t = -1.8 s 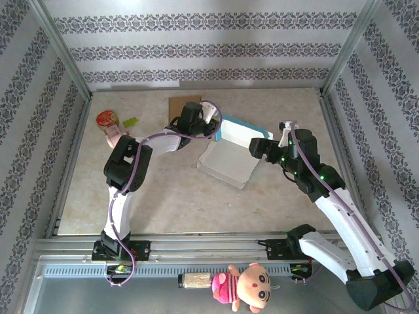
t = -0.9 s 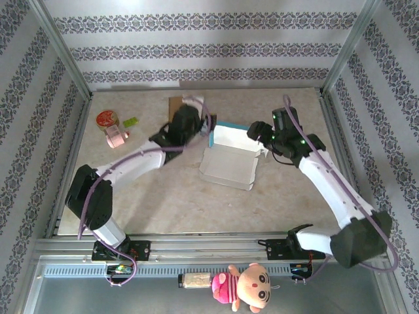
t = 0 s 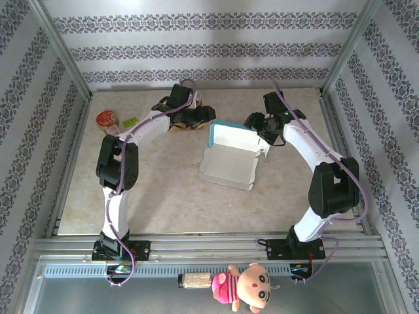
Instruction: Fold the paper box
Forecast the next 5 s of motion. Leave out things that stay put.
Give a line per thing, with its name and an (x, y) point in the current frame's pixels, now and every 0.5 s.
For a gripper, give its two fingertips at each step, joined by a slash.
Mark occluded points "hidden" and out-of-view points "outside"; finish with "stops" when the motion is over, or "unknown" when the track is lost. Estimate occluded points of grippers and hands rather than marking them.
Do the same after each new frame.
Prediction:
blue and white paper box: (232, 155) (233, 155) (233, 156) (233, 156) (234, 156) (234, 156) (234, 157) (233, 159) (233, 158) (226, 149) (215, 142)
robot's left gripper: (206, 122)/(215, 118) (210, 126)/(216, 123) (212, 125)/(216, 123) (213, 126)/(217, 124) (211, 126)/(216, 124) (211, 125)/(215, 124) (211, 126)/(215, 125) (211, 126)/(216, 125) (208, 125)/(218, 123) (216, 118)/(222, 132) (215, 113)/(217, 135)
robot's right gripper: (249, 126)/(263, 137) (249, 130)/(260, 138) (248, 128)/(261, 138) (247, 152)/(261, 159) (246, 149)/(264, 156) (240, 144)/(254, 150) (239, 144)/(255, 150) (267, 146)/(285, 153) (266, 145)/(272, 147) (260, 145)/(261, 145) (244, 139)/(245, 139)

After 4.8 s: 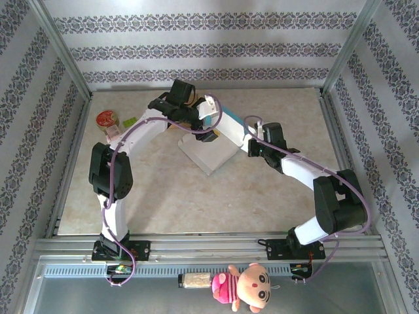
blue and white paper box: (218, 136) (209, 150) (217, 162) (218, 162) (219, 163) (220, 165) (219, 168) (219, 169) (219, 167) (217, 164) (217, 156)
robot's left gripper: (214, 113)/(218, 135) (217, 108)/(216, 132) (217, 126)/(217, 147) (213, 138)/(215, 148) (215, 139)/(217, 143) (216, 138)/(220, 147) (213, 134)/(221, 143) (195, 136)/(205, 138) (199, 145)/(205, 145) (193, 142)/(204, 143) (192, 141)/(196, 141)
robot's right gripper: (251, 143)/(252, 143) (245, 138)/(245, 137) (246, 139)/(246, 138) (245, 139)/(246, 138) (245, 139)/(247, 138) (237, 142)/(241, 142) (238, 144)/(240, 143) (238, 143)/(239, 143) (235, 144)/(237, 143) (235, 144)/(236, 144) (248, 145)/(248, 146)

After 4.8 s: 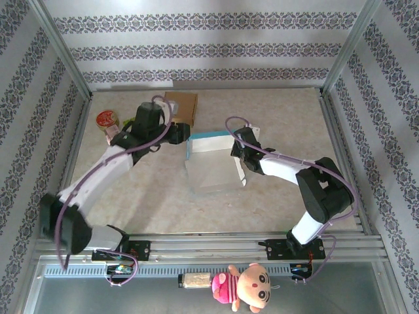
blue and white paper box: (215, 162) (219, 151) (220, 150) (221, 149) (220, 148) (220, 147) (219, 146) (217, 144) (215, 142) (214, 136) (213, 131)
robot's left gripper: (179, 128)/(190, 130) (207, 159)/(207, 159) (234, 163)/(234, 163) (239, 171)/(239, 171) (239, 171)/(239, 171) (239, 171)/(239, 171) (239, 171)/(239, 171) (236, 170)/(238, 171) (221, 160)/(229, 160) (187, 101)/(202, 100) (201, 99)/(215, 96)
robot's right gripper: (241, 145)/(242, 145) (252, 147)/(253, 147) (253, 148)/(253, 149) (253, 150)/(253, 150) (251, 147)/(251, 147) (247, 148)/(248, 148) (245, 149)/(246, 149) (243, 151)/(243, 151) stops

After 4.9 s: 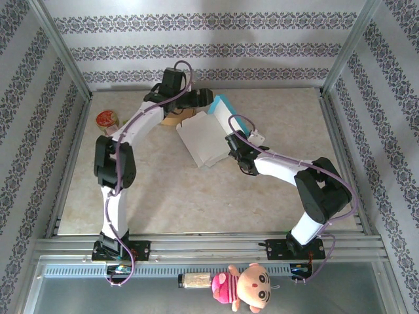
blue and white paper box: (213, 132) (214, 131) (221, 133) (221, 133) (218, 133) (216, 133) (217, 133) (217, 132) (213, 132) (215, 138) (218, 143)
robot's left gripper: (198, 100)/(212, 98) (204, 110)/(212, 111) (216, 157)/(216, 157) (228, 166)/(228, 166) (231, 166)/(231, 166) (232, 166)/(232, 166) (230, 163)/(234, 165) (210, 134)/(218, 134) (193, 91)/(206, 93) (186, 127)/(195, 128) (190, 141)/(196, 141)
robot's right gripper: (243, 151)/(243, 152) (241, 149)/(242, 150) (251, 141)/(251, 141) (250, 138)/(251, 139) (246, 138)/(247, 138) (241, 137)/(241, 137) (239, 139)/(239, 139) (240, 146)/(240, 146) (239, 146)/(239, 146) (238, 142)/(239, 142) (233, 137)/(235, 138)

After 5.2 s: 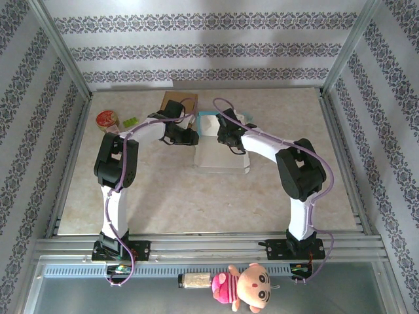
blue and white paper box: (223, 142) (224, 142) (224, 142) (224, 142) (221, 141) (218, 138) (216, 137) (213, 139) (211, 143) (208, 148) (206, 153)
robot's left gripper: (190, 142)/(196, 143) (190, 142)/(197, 143) (192, 142)/(197, 142) (192, 145)/(198, 146) (193, 142)/(199, 144) (194, 141)/(199, 142) (194, 141)/(199, 142) (181, 139)/(195, 141) (167, 118)/(181, 112) (172, 135)/(185, 129) (174, 139)/(184, 135)
robot's right gripper: (225, 135)/(230, 137) (229, 125)/(244, 123) (259, 125)/(269, 116) (254, 130)/(259, 120) (242, 127)/(245, 119) (235, 124)/(239, 116) (233, 117)/(235, 114) (230, 116)/(231, 116) (226, 129)/(227, 129) (223, 135)/(224, 135) (219, 135)/(222, 134)

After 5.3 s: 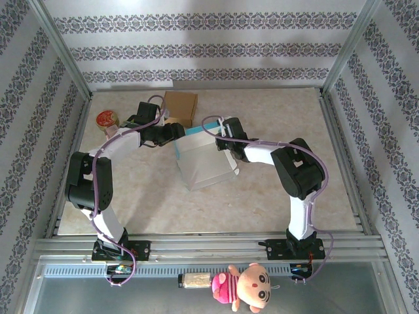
blue and white paper box: (205, 156) (205, 156) (205, 156) (206, 156) (219, 153) (263, 145) (256, 156) (248, 167) (245, 171) stops
robot's left gripper: (174, 139)/(184, 135) (175, 139)/(184, 135) (175, 139)/(185, 135) (175, 139)/(185, 135) (161, 128)/(177, 124) (131, 116)/(152, 115) (142, 126)/(161, 127) (188, 124)/(201, 134) (216, 134)/(222, 148) (225, 137)/(228, 150) (225, 143)/(228, 150)
robot's right gripper: (219, 137)/(221, 136) (220, 135)/(223, 135) (218, 138)/(224, 137) (220, 135)/(223, 134) (231, 129)/(232, 129) (232, 139)/(232, 138) (220, 164)/(213, 155) (266, 143)/(293, 143) (276, 163)/(292, 169) (277, 159)/(284, 160) (277, 161)/(283, 162)

